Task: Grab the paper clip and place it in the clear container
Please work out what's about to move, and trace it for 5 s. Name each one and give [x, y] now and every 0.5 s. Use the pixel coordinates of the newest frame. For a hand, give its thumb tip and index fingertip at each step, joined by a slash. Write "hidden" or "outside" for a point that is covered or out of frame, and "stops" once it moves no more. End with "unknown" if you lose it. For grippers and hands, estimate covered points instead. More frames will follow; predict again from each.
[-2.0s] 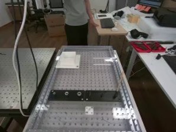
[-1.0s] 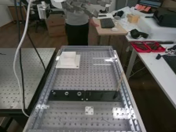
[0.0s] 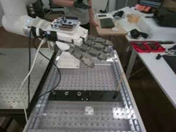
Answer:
five-fingered robot hand: [92, 47]/[112, 45] [84, 76]/[102, 76] [82, 93]/[92, 92] [87, 99]/[96, 98] [91, 101]/[99, 99] [92, 103]/[100, 102] [92, 106]/[100, 104] [92, 107]/[100, 105] [93, 108]/[100, 106] [93, 108]/[100, 107] [93, 103]/[100, 101]
human hand in black glove on the left: [87, 5]/[91, 7] [85, 14]/[89, 16] [86, 20]/[91, 21] [88, 21]/[93, 24] [90, 22]/[95, 26] [90, 24]/[95, 27] [90, 25]/[93, 28] [90, 26]/[93, 28] [90, 26]/[94, 29] [91, 27]/[95, 29] [91, 24]/[95, 27]

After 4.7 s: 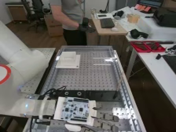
five-fingered robot hand: [93, 108]/[100, 107] [93, 99]/[100, 98] [93, 90]/[99, 88] [92, 82]/[99, 79] [92, 73]/[99, 70] [91, 42]/[97, 38] [96, 32]/[102, 29] [100, 41]/[107, 38] [104, 54]/[111, 51] [104, 45]/[112, 42] [103, 36]/[114, 33]
human hand in black glove on the left: [91, 27]/[95, 30] [91, 23]/[95, 25] [90, 19]/[95, 20] [90, 15]/[95, 16] [90, 11]/[95, 11] [90, 6]/[94, 6] [91, 7]/[96, 6] [92, 10]/[96, 11] [93, 15]/[97, 16] [92, 10]/[96, 10] [91, 5]/[96, 5]
bare human hand on the right: outside outside outside outside [88, 26]/[94, 26] [89, 26]/[95, 27] outside outside [91, 23]/[97, 23] outside outside

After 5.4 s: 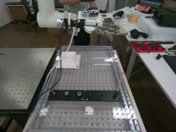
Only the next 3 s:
five-fingered robot hand: [103, 28]/[114, 25] [104, 23]/[118, 18] [105, 16]/[119, 12] [104, 14]/[119, 10] [104, 14]/[118, 9] stops

